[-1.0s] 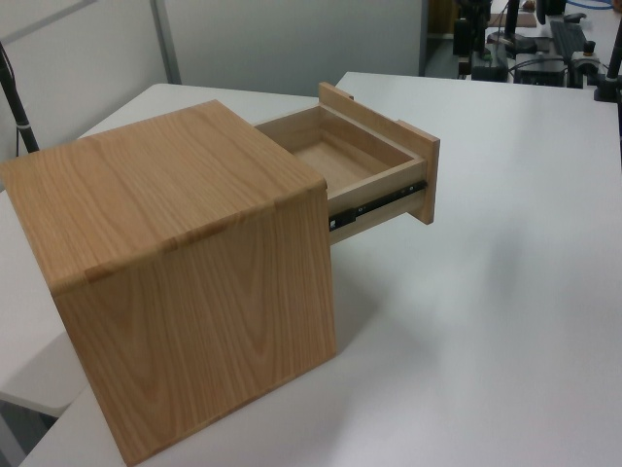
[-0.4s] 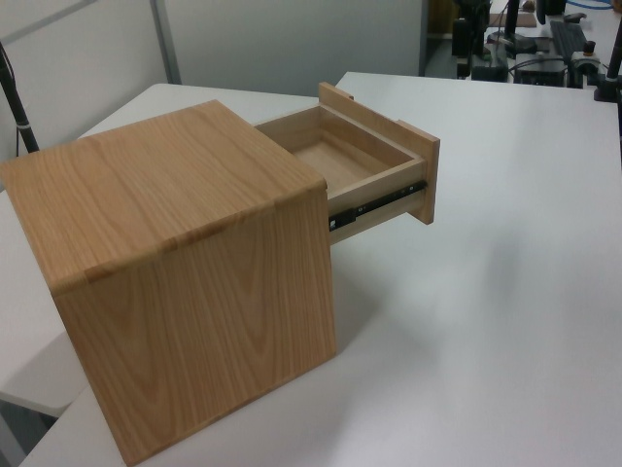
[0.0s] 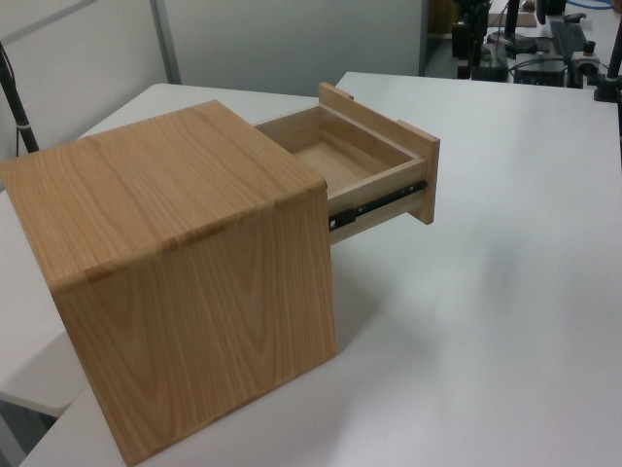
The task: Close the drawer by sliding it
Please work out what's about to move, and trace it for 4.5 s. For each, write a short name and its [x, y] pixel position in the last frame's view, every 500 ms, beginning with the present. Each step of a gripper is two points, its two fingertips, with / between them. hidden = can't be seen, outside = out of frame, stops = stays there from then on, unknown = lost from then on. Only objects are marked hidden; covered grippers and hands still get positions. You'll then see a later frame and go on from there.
wooden drawer: [332, 167] [332, 167] [332, 167] [318, 172] [285, 184] [243, 199] hidden hidden hidden hidden
gripper: [474, 66]/[464, 79] [447, 83]/[447, 84] [429, 122]/[429, 122] [391, 148]/[391, 148] [355, 156]/[355, 156] [310, 171]/[311, 171] [296, 179]/[296, 179] [291, 179]/[291, 179] [338, 155]/[338, 155] [436, 98]/[436, 98]

